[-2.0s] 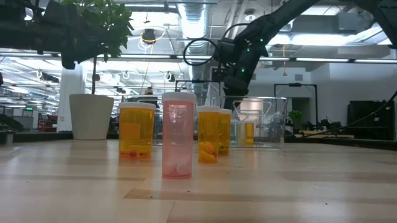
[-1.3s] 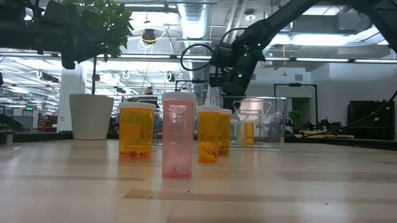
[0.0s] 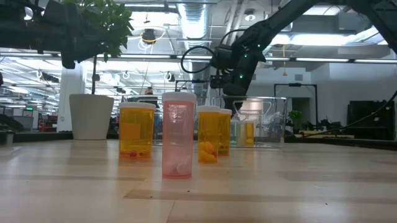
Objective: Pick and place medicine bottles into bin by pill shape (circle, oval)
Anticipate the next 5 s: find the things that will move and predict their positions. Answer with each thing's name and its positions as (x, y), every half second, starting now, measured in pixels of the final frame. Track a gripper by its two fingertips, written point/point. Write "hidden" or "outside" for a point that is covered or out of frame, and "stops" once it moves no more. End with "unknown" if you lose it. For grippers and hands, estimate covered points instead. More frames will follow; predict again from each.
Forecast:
small clear bottle with red pills: hidden hidden (213, 89) (189, 74) hidden hidden hidden hidden hidden hidden hidden
robot's right gripper: (223, 123)/(224, 123) (224, 118)/(225, 118) (217, 82)/(218, 83) (192, 60)/(193, 61) (175, 92)/(177, 93) (172, 110)/(173, 110) (172, 114)/(173, 114) (174, 116)/(176, 117) (175, 116)/(176, 117) (181, 119)/(182, 119) (177, 118)/(178, 118)

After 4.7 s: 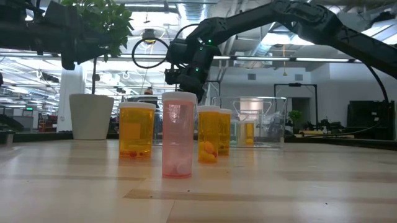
robot's right gripper: (182, 119)/(183, 120) (174, 117)/(175, 118) (165, 114)/(167, 115) (161, 119)/(163, 120) (162, 122)/(164, 123) (162, 123)/(165, 124) (169, 126)/(171, 126) (174, 133)/(176, 133) (177, 109)/(179, 110) (216, 63)/(214, 72) (214, 82)/(212, 92)

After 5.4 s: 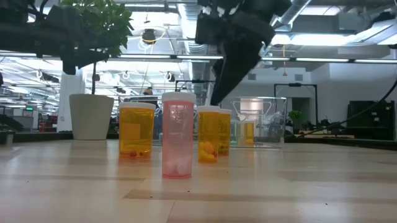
amber bottle with dark pills: (221, 132) (221, 132) (221, 132) (221, 132) (221, 132) (214, 116) (193, 70) hidden hidden hidden hidden
robot's right gripper: (217, 98)/(213, 105) (216, 107)/(210, 112) (215, 102)/(208, 108) (217, 114)/(211, 119) (215, 115)/(210, 118) (209, 103)/(206, 108) (187, 39)/(187, 44) (173, 86)/(177, 88) (169, 108)/(174, 109) (168, 112)/(174, 114) (169, 120)/(175, 122)

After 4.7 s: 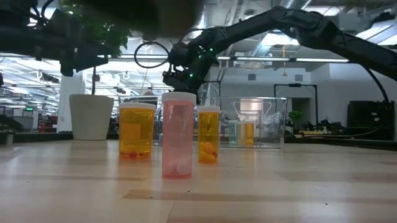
robot's right gripper: (169, 117)/(174, 119) (169, 120)/(175, 122) (172, 93)/(177, 97) (225, 44)/(226, 56) (155, 54)/(158, 69) (137, 73)/(138, 85) (131, 73)/(133, 87) (121, 90)/(123, 106) (124, 88)/(126, 106) (125, 89)/(126, 107) (119, 103)/(121, 123)

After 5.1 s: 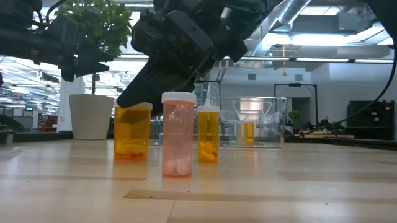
wide amber bottle with red pills: (132, 131) (131, 130) (145, 99) (168, 63) (162, 98) (161, 109) (160, 120) (159, 122) stops
robot's right gripper: (119, 102)/(120, 121) (121, 107)/(123, 119) (140, 81)/(139, 95) (168, 48)/(171, 55) (151, 90)/(157, 94) (146, 109)/(153, 113) (149, 112)/(156, 116) stops

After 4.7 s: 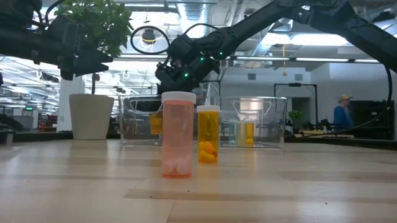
wide amber bottle with red pills: (158, 122) (159, 125) (161, 128) stops
slim amber bottle with oval pills: (208, 134) (208, 134) (208, 134) (208, 134) (208, 134) (208, 134) (208, 134) (195, 134) (177, 153) (153, 155) (153, 155)
robot's right gripper: (148, 112)/(156, 116) (150, 114)/(157, 118) (151, 116)/(158, 120) (150, 115)/(159, 120) (162, 90)/(168, 96) (229, 50)/(229, 66) (205, 68)/(207, 86) (196, 113)/(195, 121) (196, 109)/(193, 115) (191, 82)/(180, 92) (202, 84)/(176, 90)

